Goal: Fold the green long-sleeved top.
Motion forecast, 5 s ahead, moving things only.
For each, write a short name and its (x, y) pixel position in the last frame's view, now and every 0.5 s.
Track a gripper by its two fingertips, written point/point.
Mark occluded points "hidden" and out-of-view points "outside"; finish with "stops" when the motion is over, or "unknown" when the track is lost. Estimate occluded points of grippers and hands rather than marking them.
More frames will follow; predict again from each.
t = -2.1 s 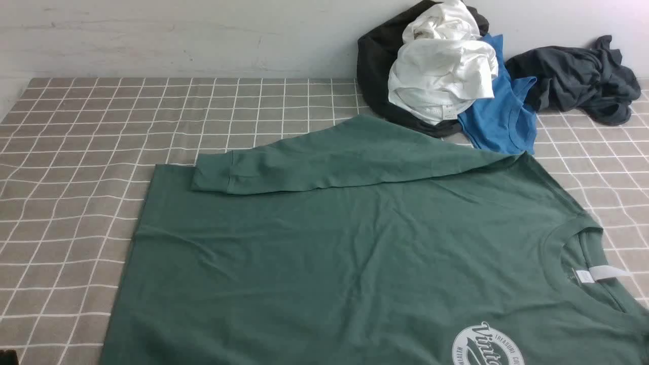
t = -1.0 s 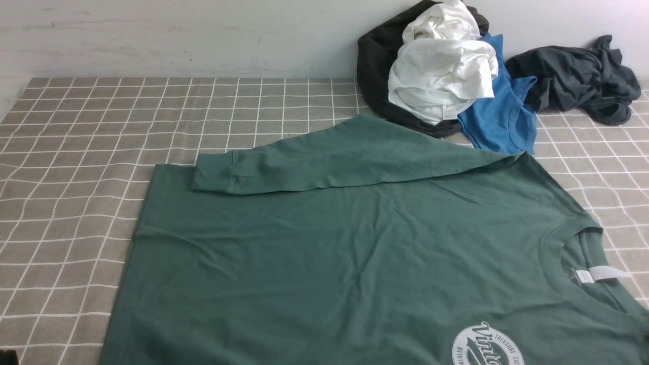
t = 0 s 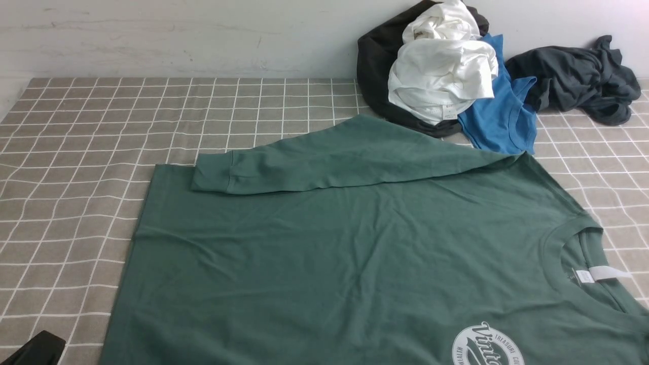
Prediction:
robot's left gripper: (54, 344)/(54, 344) (36, 300)/(36, 300) (90, 362)/outside outside outside (170, 233)/(172, 234) (168, 222)/(186, 233) (175, 165)/(209, 171) (201, 173)/(220, 174) (193, 154)/(194, 154) (133, 292)/(134, 292)
robot's right gripper: outside outside outside (592, 327)/(592, 327) (590, 312)/(590, 312) (594, 303)/(594, 303) (581, 277)/(581, 277) (538, 223)/(538, 223) (525, 230)/(525, 230) (527, 230)/(527, 230) (506, 261)/(506, 260)

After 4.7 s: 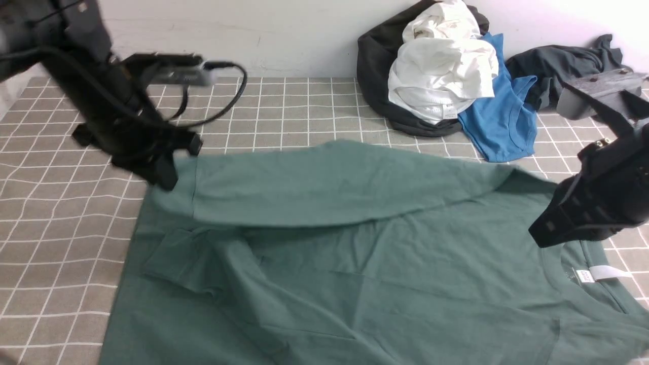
robot's left gripper: (168, 183)/(170, 183) (126, 329)/(131, 330) outside outside outside outside outside outside outside outside (128, 362)/(129, 363)
robot's right gripper: (536, 237)/(536, 237) (494, 285)/(494, 285) (504, 329)/(504, 328) outside outside outside outside outside/(538, 357) outside outside (537, 319)/(537, 317)

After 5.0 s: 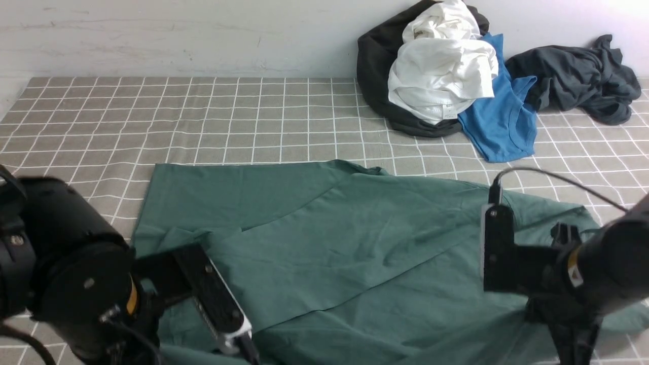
green long-sleeved top: (360, 270) (340, 234) (340, 228) (341, 221) (341, 220) (341, 218) (341, 218) (341, 218) (341, 217) (344, 212) (347, 208)
robot's left gripper: (128, 362)/(129, 363) (131, 181)/(132, 183) (166, 143)/(167, 144) (152, 145)/(167, 158) (168, 141)/(185, 147) (192, 153)/(192, 153) (198, 121)/(198, 121) (240, 141)/(240, 141) (237, 141)/(237, 141) (206, 94)/(206, 94) outside
robot's right gripper: (537, 319)/(537, 317) (505, 187)/(505, 186) (478, 160)/(479, 159) (467, 154)/(484, 137) (352, 202)/(366, 193) (378, 142)/(388, 141) (520, 125)/(531, 125) (585, 220)/(607, 221) (556, 230)/(599, 236) (604, 200)/(608, 200) (403, 99)/(406, 98)

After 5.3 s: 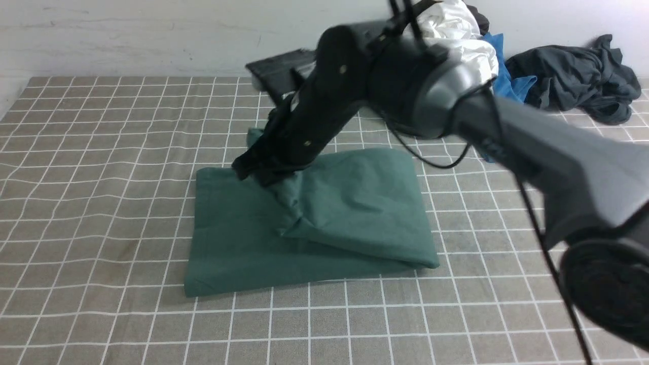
robot's left gripper: outside outside outside outside outside outside outside outside outside outside (14, 348)/(15, 348)
robot's right gripper: (260, 178)/(264, 177) (218, 164)/(251, 151) (330, 142)/(345, 133) (477, 157)/(477, 157) (513, 209)/(513, 209) (586, 173)/(586, 173) outside outside stops

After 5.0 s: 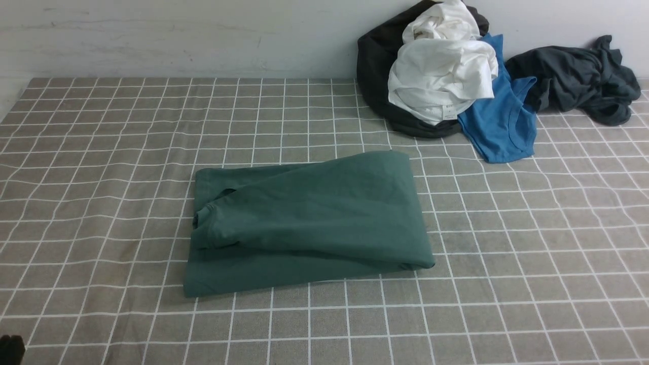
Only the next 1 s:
robot's left gripper: (14, 348)/(15, 348) outside outside

